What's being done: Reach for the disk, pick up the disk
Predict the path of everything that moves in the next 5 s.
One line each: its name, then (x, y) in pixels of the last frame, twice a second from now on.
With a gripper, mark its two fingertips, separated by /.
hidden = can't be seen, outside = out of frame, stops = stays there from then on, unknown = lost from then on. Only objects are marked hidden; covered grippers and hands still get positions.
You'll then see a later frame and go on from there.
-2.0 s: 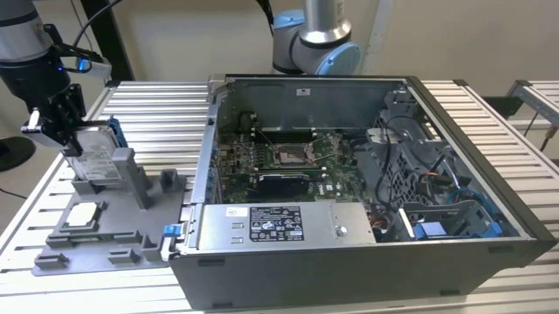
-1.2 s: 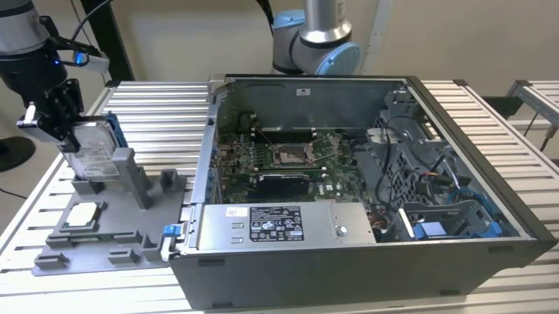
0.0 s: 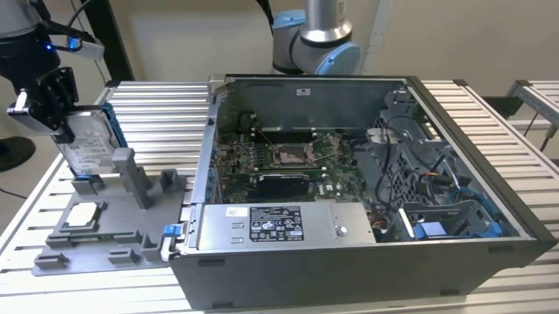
hard disk in blue caddy: (92, 141) (90, 137) (87, 134) (85, 130) (83, 126) (81, 122) (79, 117) (76, 113) (74, 108) (71, 104) (68, 100)
black robot gripper: (65, 142)/(69, 136) (62, 138)/(67, 132) (60, 135)/(65, 128) (57, 131)/(62, 125) (55, 126)/(60, 120) (52, 122)/(57, 116) (49, 118)/(55, 112) (46, 113)/(52, 107) (43, 108)/(49, 102) (40, 104)/(46, 98) (37, 100)/(43, 94)

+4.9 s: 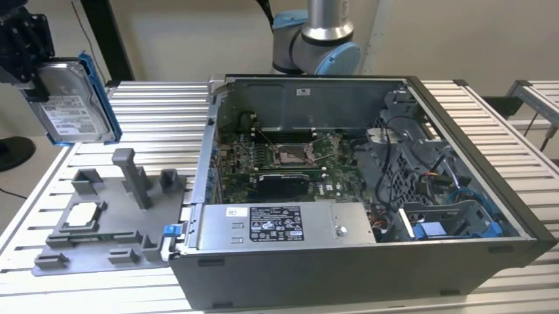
hard disk in blue caddy: (69, 101) (66, 97) (64, 92) (61, 87) (59, 83) (56, 78) (53, 73) (49, 68) (46, 63) (43, 57) (40, 52)
black robot gripper: (38, 101)/(44, 95) (34, 96)/(40, 91) (31, 91)/(37, 86) (28, 86)/(34, 81) (25, 81)/(31, 76) (21, 76)/(28, 71) (18, 71)/(25, 66) (14, 65)/(21, 61) (10, 59)/(18, 55) (7, 53)/(15, 49) (4, 47)/(12, 43)

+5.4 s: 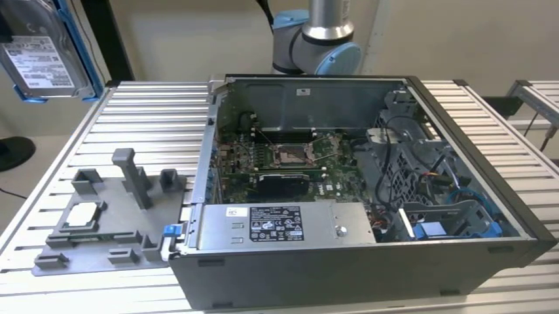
hard disk in blue caddy: (37, 47) (34, 42) (31, 37) (28, 32) (26, 28) (24, 24) (21, 20) (19, 16) (17, 13) (15, 9) (13, 5)

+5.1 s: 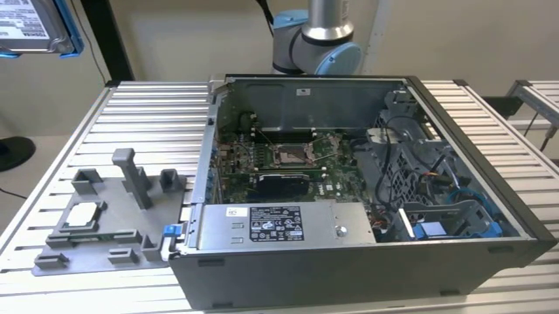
hard disk in blue caddy: (12, 4) (12, 4) (20, 3) (32, 3) (50, 4) (66, 4) (89, 4) (104, 4) (122, 4) (143, 4) (163, 4)

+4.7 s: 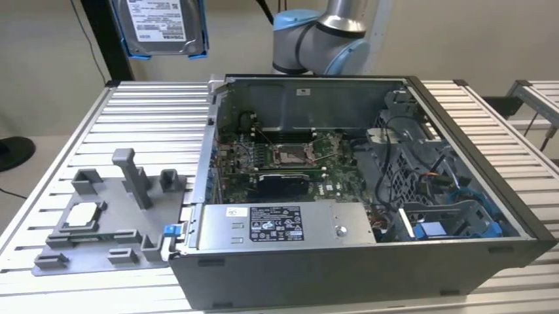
hard disk in blue caddy: (155, 4) (168, 4) (183, 4) (199, 4) (214, 4) (228, 4) (242, 4) (254, 4) (267, 4) (279, 4) (292, 4)

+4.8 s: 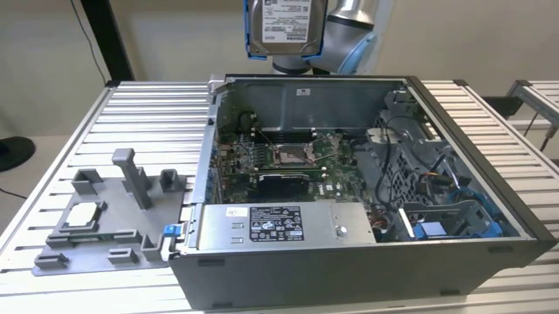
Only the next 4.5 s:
hard disk in blue caddy: (286, 4) (299, 4) (312, 4) (325, 4) (336, 5) (346, 5) (357, 7) (369, 9) (379, 12) (386, 18)

